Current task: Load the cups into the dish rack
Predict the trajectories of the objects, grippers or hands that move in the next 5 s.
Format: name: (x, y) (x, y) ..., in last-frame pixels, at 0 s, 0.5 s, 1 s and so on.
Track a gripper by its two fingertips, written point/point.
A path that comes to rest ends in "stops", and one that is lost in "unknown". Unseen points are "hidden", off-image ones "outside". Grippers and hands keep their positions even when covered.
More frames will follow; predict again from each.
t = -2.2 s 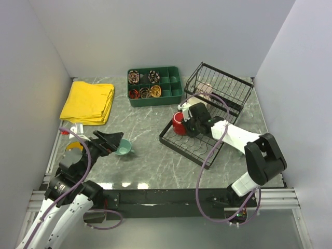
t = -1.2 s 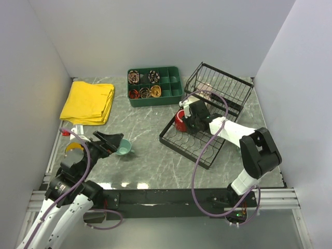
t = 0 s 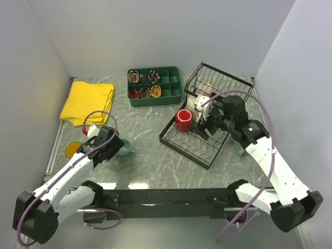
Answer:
small mint green cup: (123, 147) (123, 147) (123, 139) (132, 120) (146, 106) (151, 107) (156, 104) (160, 104) (177, 108) (191, 128) (196, 136)
robot's left gripper: (113, 152)/(121, 143) (114, 153)/(119, 147) (117, 141)/(118, 141) (130, 108)/(130, 108) (143, 97)/(144, 97) (150, 99)/(150, 99) (154, 96)/(154, 96) (150, 96)/(154, 105) (131, 111)/(140, 120) (116, 123)/(129, 129) (116, 127)/(129, 133)
robot's right gripper: (193, 131)/(201, 116) (191, 135)/(197, 120) (182, 133)/(187, 118) (170, 122)/(167, 120) (165, 128)/(161, 129) (158, 124)/(155, 126) (156, 124)/(156, 124) (160, 123)/(160, 123) (175, 122)/(176, 121) (201, 140)/(203, 139) (208, 146)/(210, 144)

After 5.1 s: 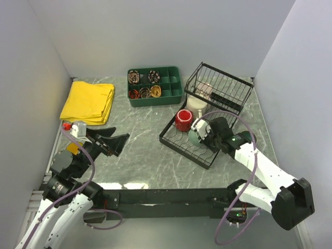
small mint green cup: (197, 137) (190, 139) (179, 137) (175, 137) stops
yellow mug: (77, 153) (77, 153) (77, 153) (77, 153) (77, 153) hidden (77, 153) (77, 153) (77, 152) (78, 152) (95, 126)
robot's left gripper: (115, 127)/(128, 133) (114, 129)/(127, 134) (113, 130)/(126, 134) (111, 132)/(124, 135) (109, 133)/(122, 133) (107, 136)/(123, 128) (84, 141)/(97, 127) (75, 148)/(86, 133) (78, 147)/(85, 139) (80, 144)/(80, 143) (93, 114)/(93, 113)
robot's right gripper: (208, 145)/(209, 144) (201, 145)/(202, 144) (190, 142)/(191, 141) (186, 145)/(187, 143) (184, 146)/(189, 135) (195, 137)/(202, 124) (198, 135)/(208, 123) (198, 138)/(207, 125) (198, 140)/(206, 127) (199, 138)/(206, 124) (191, 138)/(197, 123)

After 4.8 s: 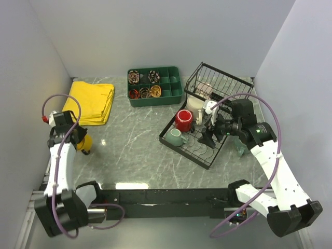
yellow mug: (82, 142) (110, 108) (133, 84) (147, 74) (147, 73) (150, 78) (163, 88) (188, 111) (200, 129) (200, 130) (200, 132)
robot's left gripper: (83, 132)/(84, 132) (111, 98)/(111, 98) (125, 74)/(125, 74) (141, 70)/(141, 70) (140, 68)/(140, 68) (144, 73)/(140, 70) (134, 89)/(130, 85) (114, 114)/(119, 110) (107, 129)/(113, 124) (104, 132)/(110, 126) (102, 134)/(108, 128)
robot's right gripper: (197, 140)/(204, 125) (178, 135)/(181, 120) (158, 110)/(162, 105) (147, 95)/(150, 95) (148, 92)/(148, 92) (151, 96)/(151, 96) (166, 100)/(167, 100) (196, 124)/(197, 122) (208, 140)/(210, 139) (207, 140)/(209, 138) (208, 137)/(210, 136)

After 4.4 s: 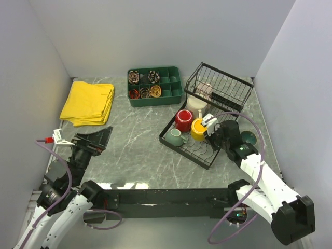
yellow mug: (200, 130) (200, 132) (200, 134) (200, 135) (200, 135) (202, 135) (203, 133) hidden (208, 126) (208, 123) (208, 122)
robot's left gripper: (105, 131)/(110, 126) (103, 134)/(109, 128) (102, 135)/(108, 129) (102, 136)/(108, 130) (102, 136)/(108, 130) (102, 136)/(108, 130) (102, 138)/(109, 132) stops
robot's right gripper: (207, 140)/(209, 138) (208, 138)/(210, 136) (207, 139)/(209, 137) (208, 144)/(210, 142) (206, 145)/(213, 138) (206, 140)/(214, 129) (195, 145)/(197, 141) (200, 139)/(203, 135) (209, 134)/(213, 130) (212, 130)/(217, 126) (209, 130)/(214, 125)

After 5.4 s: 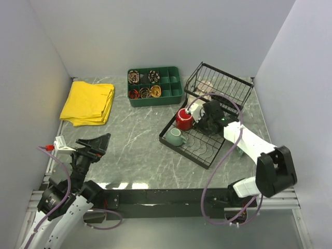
large speckled teal mug: (245, 142) (245, 142) (245, 142) (245, 142) (245, 142) hidden (245, 142) (245, 142) (246, 140) (251, 133) (247, 123)
robot's left gripper: (101, 140)/(108, 133) (101, 140)/(108, 133) (101, 140)/(108, 133) (100, 139)/(107, 133) (101, 137)/(109, 133) (105, 137)/(116, 134) (106, 137)/(117, 134) (109, 135)/(120, 132) (110, 135)/(121, 132) (111, 135)/(121, 132) (118, 132)/(128, 132)
robot's right gripper: (202, 131)/(205, 127) (207, 126)/(210, 123) (211, 123)/(215, 120) (205, 134)/(210, 126) (219, 145)/(226, 135) (244, 155)/(261, 145) (249, 146)/(264, 142) (252, 136)/(267, 137) (254, 139)/(258, 139) (260, 136)/(261, 136) (267, 123)/(268, 123)

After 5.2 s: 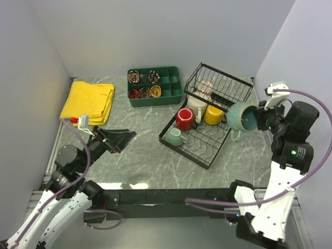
large speckled teal mug: (242, 118) (221, 91) (196, 80) (193, 75) (193, 73) (195, 73) (193, 81) (185, 85) (180, 90) (194, 112) (208, 138)
robot's left gripper: (129, 129)/(135, 131) (154, 105)/(150, 106) (193, 99)/(189, 100) (203, 95)/(201, 94) (207, 94)/(205, 93) (202, 94)/(202, 93) (197, 105)/(197, 105) (189, 106)/(189, 106) (183, 109)/(184, 110) (191, 129)/(193, 130) (198, 142)/(200, 144)
robot's right gripper: (254, 110)/(256, 110) (226, 79)/(228, 79) (198, 69)/(199, 68) (196, 66)/(197, 66) (197, 64)/(198, 64) (199, 64)/(200, 63) (193, 85)/(199, 79) (191, 100)/(201, 86) (210, 113)/(225, 100) (225, 111)/(243, 101) (228, 112)/(246, 102)

